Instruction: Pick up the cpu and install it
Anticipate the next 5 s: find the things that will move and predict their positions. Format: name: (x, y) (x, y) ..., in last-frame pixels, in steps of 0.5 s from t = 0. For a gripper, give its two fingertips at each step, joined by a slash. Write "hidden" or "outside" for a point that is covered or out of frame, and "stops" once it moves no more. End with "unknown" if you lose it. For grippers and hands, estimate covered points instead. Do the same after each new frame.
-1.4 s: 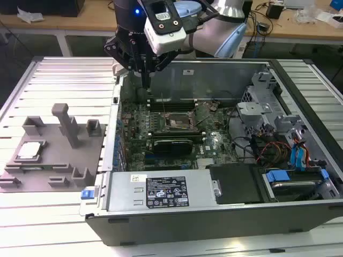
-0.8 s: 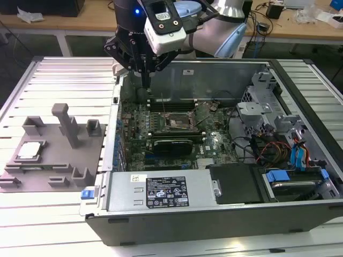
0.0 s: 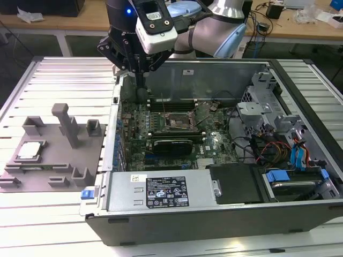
gripper: (141, 86)/(141, 86) (138, 87)/(138, 86) (135, 87)/(135, 87) (133, 87)/(133, 87) (131, 87)/(130, 87) (127, 87)/(127, 87) (121, 87)/(121, 87) (114, 87)/(114, 87) (106, 87)/(106, 87) (99, 87)/(99, 87) (92, 87)/(92, 87)

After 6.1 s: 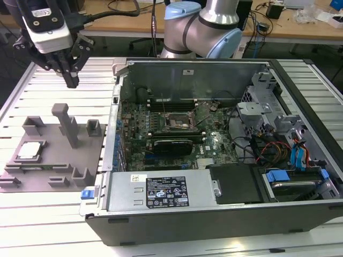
gripper: (73, 87)/(73, 87) (67, 87)/(67, 87) (57, 87)/(57, 87) (47, 87)/(47, 87) (38, 87)/(37, 87) (27, 87)/(27, 87) (21, 88)/(20, 88) (22, 94)/(22, 94) (23, 98)/(23, 98) (24, 101)/(24, 101) (26, 105)/(26, 105)

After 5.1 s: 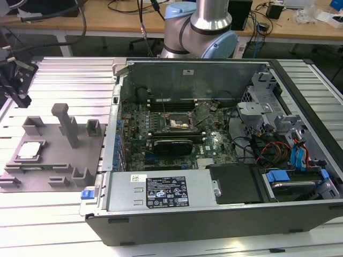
gripper: (27, 106)/(26, 106) (28, 110)/(28, 110) (29, 114)/(29, 114) (29, 115)/(29, 115) (29, 115)/(29, 115) (29, 115)/(29, 115) (28, 115)/(28, 115) (23, 115)/(23, 115) (19, 115)/(19, 115) (16, 115)/(15, 115) (14, 116)/(13, 116)

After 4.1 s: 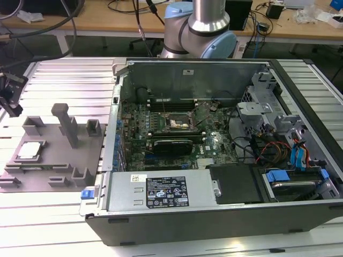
gripper: (18, 115)/(18, 115) (15, 115)/(15, 115) (13, 116)/(13, 116) (10, 117)/(10, 117) (8, 119)/(7, 119) (9, 122)/(9, 122) (11, 129)/(11, 129) (16, 136)/(16, 136) (20, 138)/(20, 138) (21, 139)/(21, 139) (23, 142)/(23, 142)

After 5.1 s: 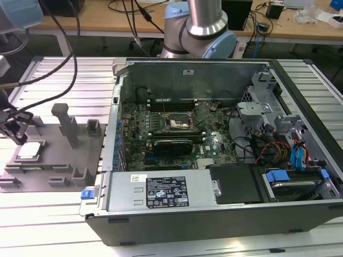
gripper: (23, 143)/(23, 143) (26, 146)/(25, 146) (29, 150)/(28, 150) (29, 150)/(28, 150) (32, 150)/(26, 150) (36, 150)/(20, 150) (40, 149)/(17, 149) (41, 150)/(19, 149) stops

